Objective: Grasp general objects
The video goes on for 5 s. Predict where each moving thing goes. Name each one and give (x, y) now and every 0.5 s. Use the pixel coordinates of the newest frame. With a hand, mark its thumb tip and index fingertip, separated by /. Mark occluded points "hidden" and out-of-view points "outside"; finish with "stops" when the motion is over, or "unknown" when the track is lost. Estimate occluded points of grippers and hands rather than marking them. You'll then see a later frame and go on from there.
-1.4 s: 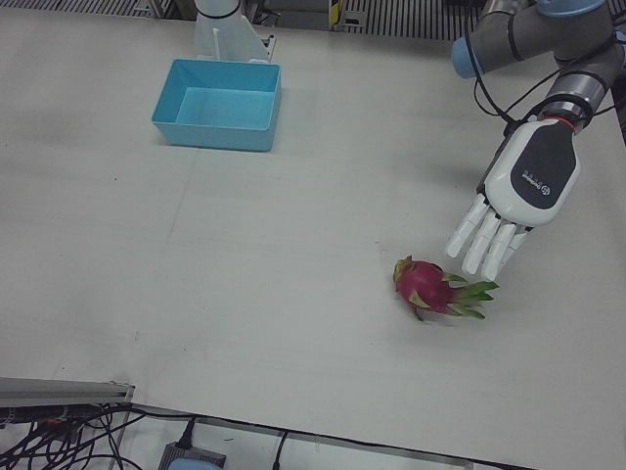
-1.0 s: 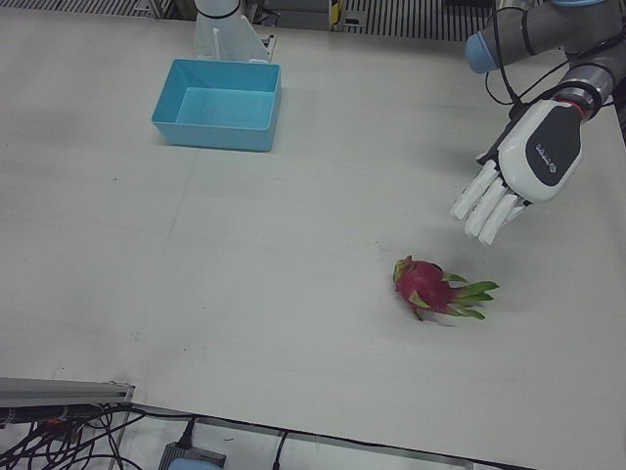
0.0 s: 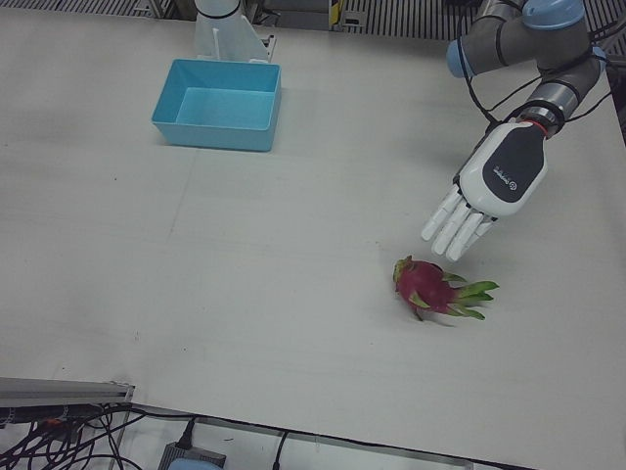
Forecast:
red dragon fruit with green leaves: (437, 289) (437, 289) (437, 289) (437, 289) (437, 289) (437, 289) (437, 289) (438, 288) (439, 287) (438, 285) (428, 265)
white five-fingered robot hand: (471, 209)/(425, 237) (446, 230)/(401, 266) (422, 252)/(377, 295) (417, 265)/(373, 312) (425, 273)/(382, 322) (430, 276)/(391, 329) (432, 277)/(398, 332) (431, 277)/(401, 324) (431, 277)/(403, 316) (431, 275)/(406, 310) (427, 257)/(397, 291)

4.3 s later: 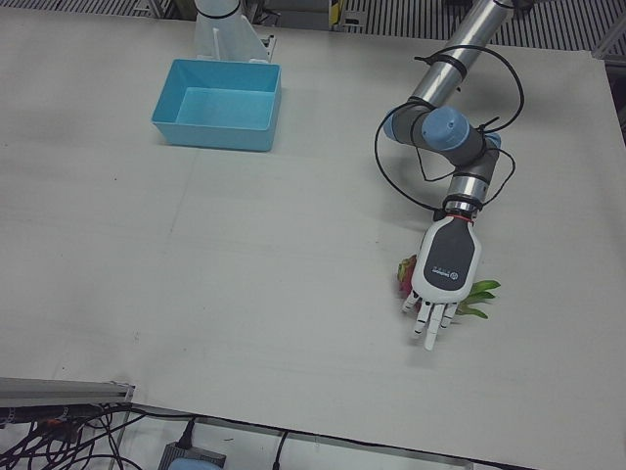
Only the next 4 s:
red dragon fruit with green leaves: (440, 287) (434, 279) (415, 240) (389, 199) (317, 140) (272, 94) (241, 63) (222, 47) (202, 31)
white five-fingered robot hand: (430, 277)/(405, 311) (432, 271)/(406, 306) (417, 231)/(382, 265) (396, 190)/(352, 219) (322, 133)/(275, 142) (273, 90)/(232, 89) (238, 62)/(198, 55) (214, 47)/(172, 41) (190, 32)/(145, 26)

